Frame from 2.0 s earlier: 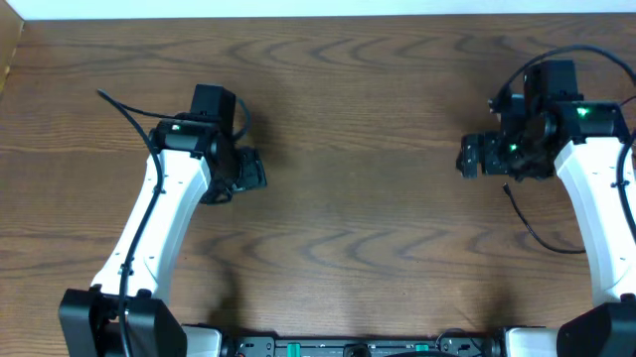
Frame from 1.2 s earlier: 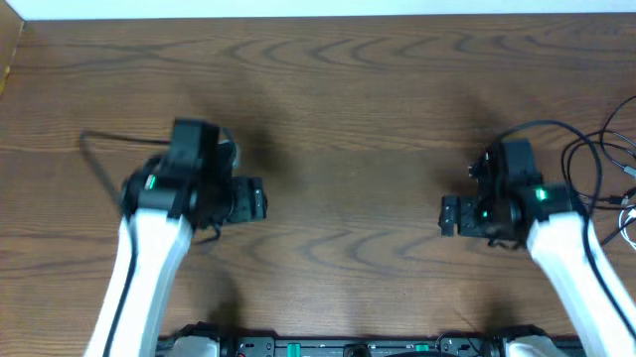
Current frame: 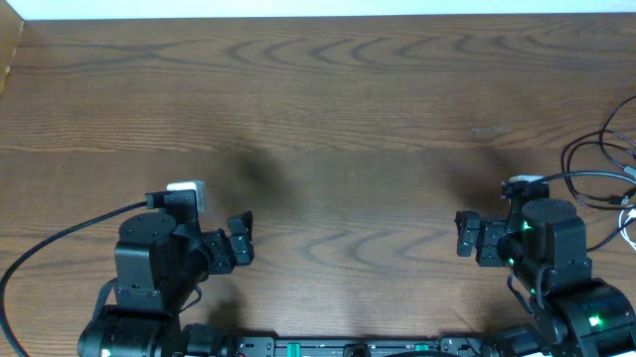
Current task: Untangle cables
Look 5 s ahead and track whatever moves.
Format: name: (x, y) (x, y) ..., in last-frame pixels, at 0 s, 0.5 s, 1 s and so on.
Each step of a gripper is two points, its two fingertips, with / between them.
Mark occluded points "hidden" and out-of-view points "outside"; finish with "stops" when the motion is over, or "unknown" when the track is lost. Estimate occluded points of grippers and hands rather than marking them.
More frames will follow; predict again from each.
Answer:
robot's left gripper: (195, 217)/(249, 215) (195, 217)/(249, 215) (195, 217)/(249, 215) (194, 217)/(249, 215) (194, 217)/(248, 215) (194, 217)/(249, 215) (194, 217)/(249, 215) (194, 217)/(249, 215) (194, 217)/(249, 215) (194, 217)/(249, 215) (182, 230)/(237, 226)
robot's right gripper: (459, 215)/(515, 216) (460, 215)/(515, 216) (482, 216)/(540, 222) (495, 211)/(554, 216) (499, 188)/(561, 188) (489, 190)/(547, 190) (480, 198)/(535, 199) stops

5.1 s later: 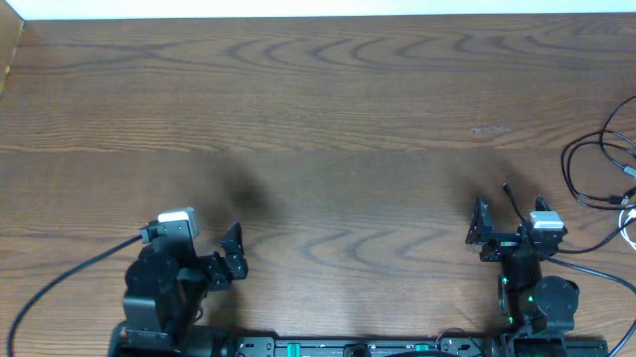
robot's left gripper: (184, 230)/(238, 226) (193, 210)/(243, 208) (186, 192)/(240, 193) (188, 192)/(242, 194) (195, 201)/(247, 203) stops

